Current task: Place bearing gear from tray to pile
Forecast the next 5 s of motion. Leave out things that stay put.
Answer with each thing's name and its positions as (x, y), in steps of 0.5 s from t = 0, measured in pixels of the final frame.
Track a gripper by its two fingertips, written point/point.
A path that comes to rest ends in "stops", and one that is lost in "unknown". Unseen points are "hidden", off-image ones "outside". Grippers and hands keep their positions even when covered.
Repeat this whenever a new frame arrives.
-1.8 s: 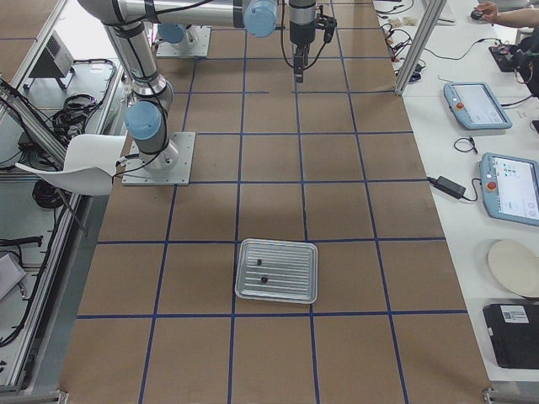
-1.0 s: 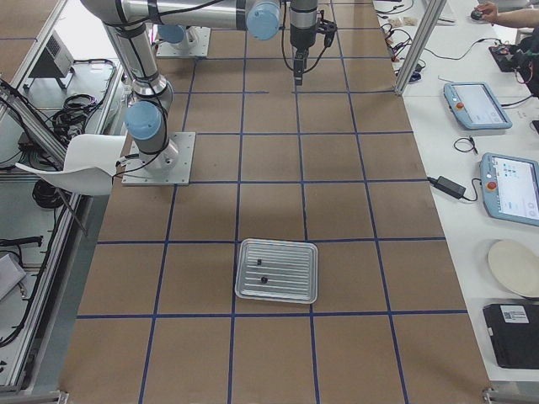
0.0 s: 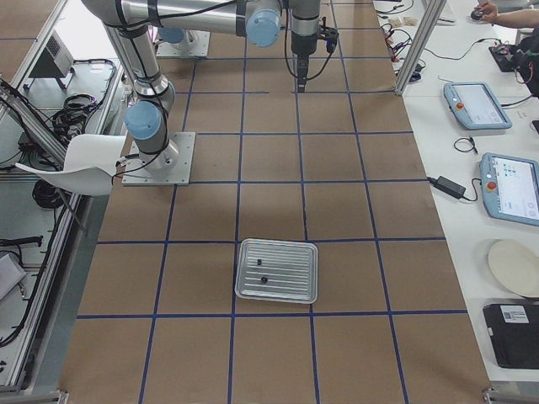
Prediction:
small black bearing gear: (259, 262) (259, 262) (259, 262) (259, 262) hidden hidden hidden (260, 259) (263, 239) (267, 210) (273, 148)
robot's right gripper: (302, 76)/(301, 92) (298, 119)/(302, 138) (284, 171)/(289, 195) (270, 241)/(277, 267) (254, 254)/(261, 278) (254, 253)/(260, 274) (256, 259)/(260, 269) (256, 260)/(258, 266) (257, 252)/(258, 258) (263, 197)/(264, 203) (275, 125)/(275, 130)

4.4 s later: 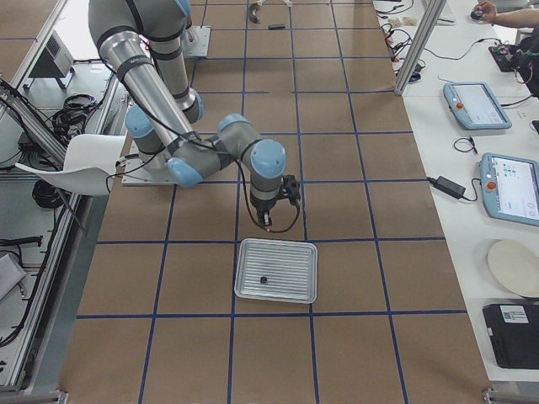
small black bearing gear: (266, 224) (271, 162) (277, 104) (283, 101) (288, 97) stops
robot's left gripper: outside outside outside outside outside outside outside/(293, 7) (292, 33)/(295, 42) (288, 69)/(292, 80) (288, 84)/(291, 96) (290, 87)/(293, 99)
robot's right gripper: (261, 215)/(262, 221) (273, 138)/(273, 143) (278, 99)/(276, 103) (285, 82)/(282, 86) (288, 83)/(285, 87) (303, 74)/(295, 89) (305, 87)/(306, 103) (291, 130)/(295, 149) (275, 204)/(279, 228) (263, 256)/(268, 279) (258, 266)/(263, 285)

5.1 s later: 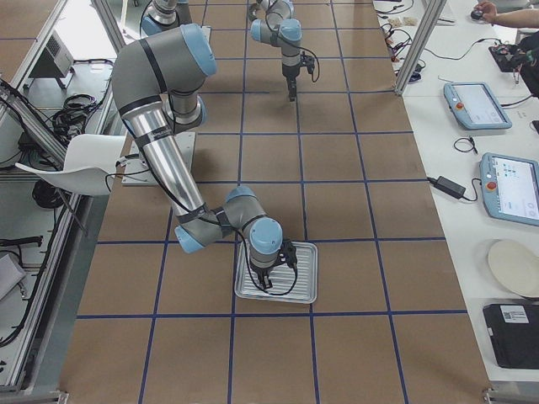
small black bearing gear: (291, 96) (291, 96) (296, 73) (302, 48) hidden hidden hidden hidden hidden hidden hidden
small black bearing gear: (264, 279) (264, 279) (260, 224) (256, 162) (261, 125) (269, 99) (277, 88) (285, 90) stops
robot's left gripper: (291, 88)/(293, 99) (291, 93)/(292, 98) (294, 85)/(295, 88) (303, 50)/(304, 53) (301, 22)/(301, 25) (286, 10)/(286, 12) (286, 8)/(286, 11) (290, 3)/(288, 11) (293, 10)/(292, 20) (296, 35)/(298, 47) (289, 66)/(295, 77)
robot's right gripper: (258, 267)/(263, 285) (260, 274)/(262, 280) (261, 233)/(262, 239) (259, 154)/(258, 160) (265, 109)/(262, 114) (280, 89)/(277, 93) (286, 82)/(284, 85) (292, 80)/(285, 89) (304, 74)/(298, 90) (305, 66)/(302, 82) (304, 56)/(301, 72)

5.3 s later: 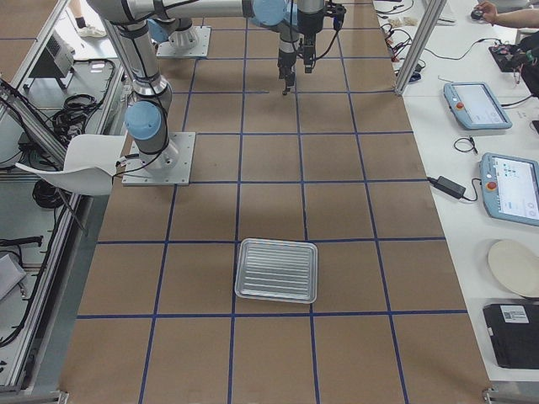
small black bearing gear: (285, 93) (286, 95) (287, 97) (289, 90) (294, 76) (296, 67) hidden hidden hidden hidden hidden
robot's left gripper: (282, 78)/(288, 90) (282, 84)/(288, 96) (282, 88)/(289, 99) (283, 92)/(286, 97) (287, 85)/(289, 89) (299, 54)/(299, 57) (294, 32)/(294, 34) (283, 20)/(283, 22) (280, 12)/(280, 15) (280, 15)/(280, 18) (285, 3)/(285, 12)

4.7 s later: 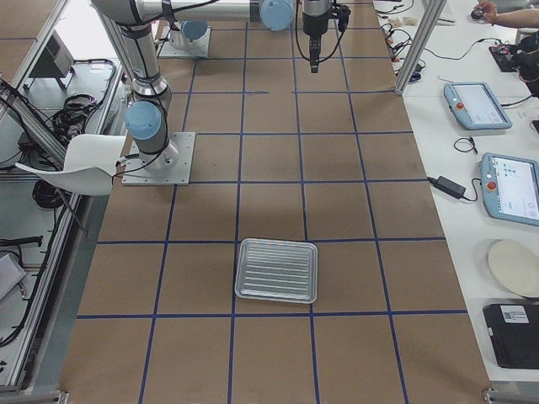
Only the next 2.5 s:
robot's left gripper: (281, 12)/(281, 17) outside/(288, 9) outside outside outside outside

